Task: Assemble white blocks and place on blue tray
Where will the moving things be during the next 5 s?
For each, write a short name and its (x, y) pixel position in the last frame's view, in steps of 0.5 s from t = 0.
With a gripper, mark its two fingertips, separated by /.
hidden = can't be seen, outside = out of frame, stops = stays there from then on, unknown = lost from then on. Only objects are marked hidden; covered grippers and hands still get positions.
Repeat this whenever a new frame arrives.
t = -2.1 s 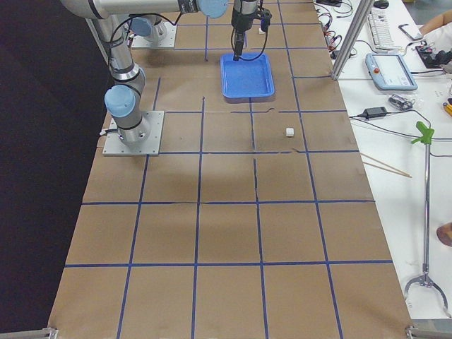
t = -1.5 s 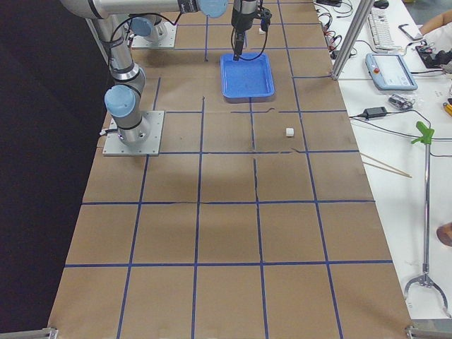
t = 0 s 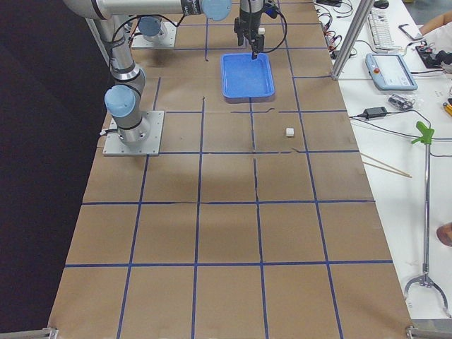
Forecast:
white block: (261, 31) hidden hidden hidden hidden (261, 31) (261, 33) (256, 45) (251, 57) (247, 66) (244, 71)
robot's left gripper: outside (255, 0)/(258, 8) (259, 12)/(261, 20) (261, 21)/(262, 29) (261, 27)/(262, 35) (263, 29)/(263, 34) (264, 29)/(263, 32) (268, 37)/(265, 40) (258, 56)/(253, 57) (248, 70)/(242, 70) (245, 73)/(239, 73)
robot's right gripper: (242, 47)/(254, 59) (250, 66)/(271, 72) (269, 88)/(292, 88) (288, 100)/(310, 98) (285, 111)/(305, 112) (285, 122)/(304, 123) (282, 128)/(301, 128) (281, 131)/(299, 131) (282, 132)/(297, 132) (286, 132)/(293, 132) (290, 130)/(298, 129)

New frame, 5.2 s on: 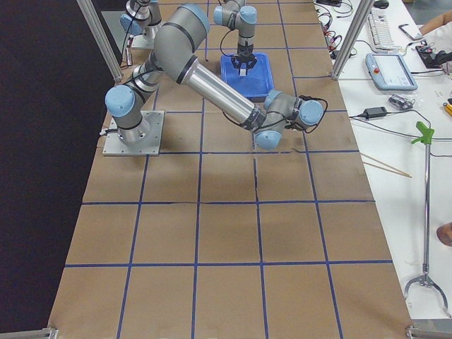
white block: hidden hidden (274, 102) (267, 89) (260, 76) (252, 76) (245, 78) stops
robot's left gripper: (246, 74)/(240, 73) (246, 74)/(239, 75) (251, 58)/(235, 59) (244, 18)/(228, 19) outside outside outside stops
robot's right gripper: (292, 127)/(300, 126) (287, 111)/(295, 110) (271, 102)/(279, 101) (262, 91)/(269, 91) (256, 76)/(263, 75) (247, 73)/(253, 73) (241, 79)/(247, 78) stops

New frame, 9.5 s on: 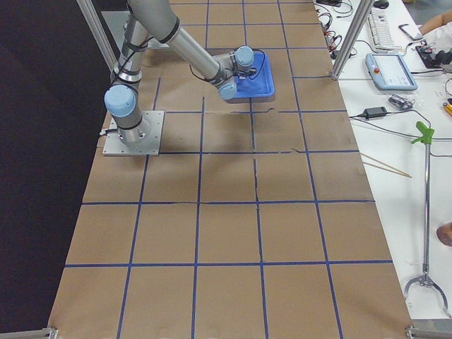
robot's right gripper: (239, 76)/(245, 76) (239, 76)/(246, 76) (238, 76)/(247, 76) (237, 75)/(248, 75) (237, 71)/(253, 72) (240, 62)/(255, 68) (249, 56)/(261, 67) (255, 51)/(261, 64) (257, 43)/(260, 57) (253, 39)/(254, 53) (246, 43)/(245, 57)

